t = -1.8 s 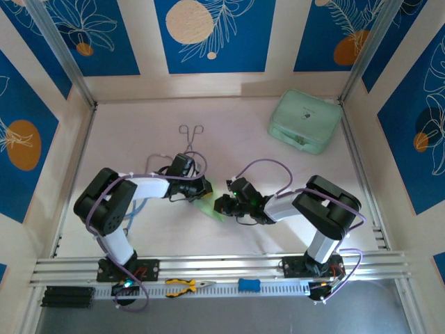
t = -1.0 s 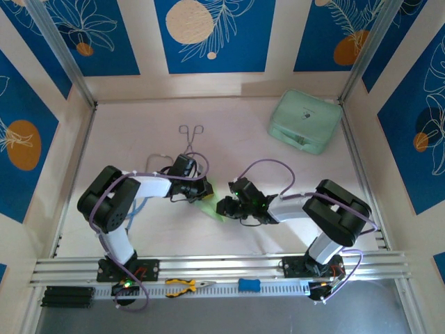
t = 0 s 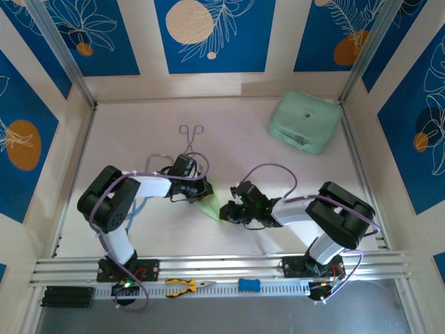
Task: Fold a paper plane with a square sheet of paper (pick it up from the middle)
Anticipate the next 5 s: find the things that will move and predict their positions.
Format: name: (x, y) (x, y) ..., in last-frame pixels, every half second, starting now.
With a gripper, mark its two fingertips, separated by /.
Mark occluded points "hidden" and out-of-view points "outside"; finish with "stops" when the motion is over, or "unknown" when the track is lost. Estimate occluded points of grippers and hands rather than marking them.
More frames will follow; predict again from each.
robot's right gripper: (220, 215)/(222, 216) (221, 216)/(222, 217) (222, 219)/(224, 219) (222, 221)/(225, 221) (225, 221)/(227, 222) (215, 210)/(215, 210) (214, 215)/(215, 215) (217, 218)/(217, 218) (227, 228)/(227, 228) (216, 204)/(217, 204) (212, 205)/(212, 205)

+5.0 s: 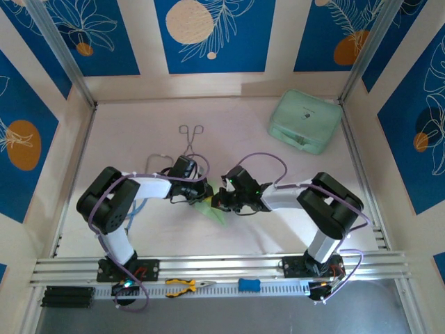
robot's left gripper: (213, 196)/(213, 196) (211, 193)/(213, 192) (210, 197)/(210, 197) (212, 199)/(213, 199) (209, 197)/(210, 196) (201, 190)/(202, 189) (193, 181)/(193, 181) (194, 174)/(195, 173) (205, 194)/(205, 194) stops

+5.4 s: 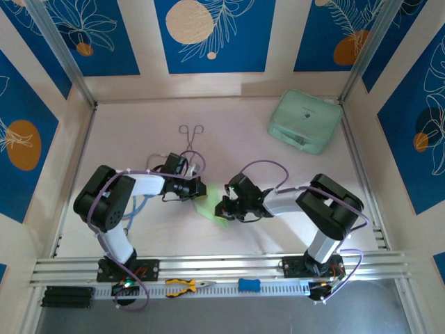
folded green paper: (208, 202) (208, 202) (209, 202) (209, 202) (209, 202) (209, 202) (209, 202) (208, 201) (207, 200) (217, 192) (237, 181)
robot's left gripper: (206, 194)/(206, 194) (206, 194)/(207, 194) (206, 194)/(207, 194) (206, 194)/(206, 194) (206, 194)/(206, 194) (206, 193)/(206, 193) (206, 193)/(206, 193) (205, 193)/(206, 193) (203, 194)/(207, 191) (187, 185)/(198, 181) (178, 173)/(191, 170)
robot's right gripper: (216, 214)/(216, 215) (224, 222)/(224, 222) (234, 229)/(235, 229) (231, 224)/(236, 226) (227, 223)/(232, 226) (225, 219)/(229, 222) (223, 217)/(227, 220) (221, 215)/(225, 217) (222, 215)/(224, 216) (223, 212)/(224, 212) (250, 197)/(251, 196)

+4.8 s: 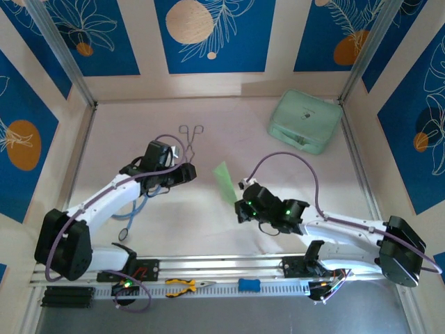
folded green paper: (227, 185) (250, 177) (236, 188) (223, 199) (223, 200) (221, 201) (218, 203) (220, 204) (222, 204) stops
robot's left gripper: (181, 178)/(194, 174) (173, 172)/(187, 169) (164, 173)/(180, 169) (168, 173)/(183, 168) (187, 175)/(193, 173) (193, 177)/(198, 175) (198, 183)/(201, 181) (211, 196)/(213, 195) (214, 198)/(215, 198) stops
robot's right gripper: (238, 204)/(238, 204) (258, 198)/(259, 197) (230, 218)/(233, 215) (221, 215)/(229, 210) (232, 206)/(234, 206) (223, 210)/(224, 210) (215, 213)/(215, 214) (214, 213)/(215, 213) (215, 213)/(218, 215) (234, 206)/(241, 212) (238, 204)/(244, 210)

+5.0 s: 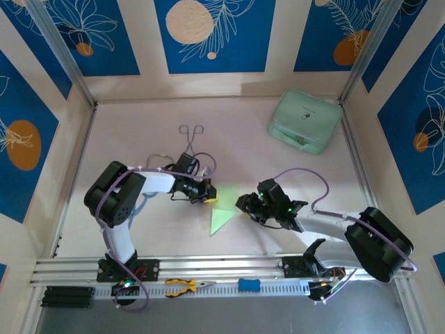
robot's right gripper: (238, 204)/(244, 209) (236, 202)/(242, 207) (236, 205)/(241, 209) (234, 204)/(239, 208) (233, 201)/(238, 205) (236, 192)/(242, 196) (236, 200)/(242, 205) (235, 202)/(241, 206) (234, 202)/(240, 207) (231, 202)/(236, 206) (230, 197)/(235, 201)

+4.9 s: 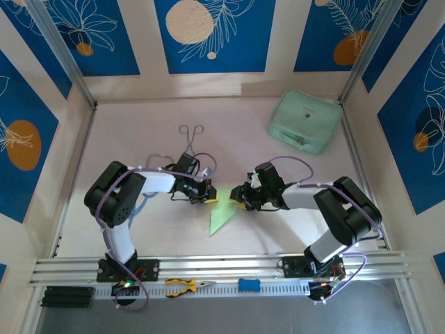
folded green paper: (223, 206) (223, 206) (222, 206) (225, 204) (228, 202) (232, 202) stops
robot's left gripper: (217, 200)/(218, 200) (217, 200)/(218, 200) (217, 200)/(218, 200) (215, 200)/(218, 199) (217, 198)/(220, 198) (221, 211)/(229, 218) (221, 213)/(228, 220) (221, 213)/(226, 218) (221, 214)/(224, 217) (223, 215)/(223, 216) (225, 216)/(225, 216)
robot's right gripper: (230, 198)/(235, 202) (229, 194)/(233, 197) (227, 195)/(230, 197) (229, 196)/(230, 197) (239, 194)/(240, 195) (243, 196)/(244, 196) (244, 195)/(244, 196) (244, 195)/(245, 195) (245, 194)/(245, 194) (245, 194)/(246, 195) (257, 188)/(263, 195)

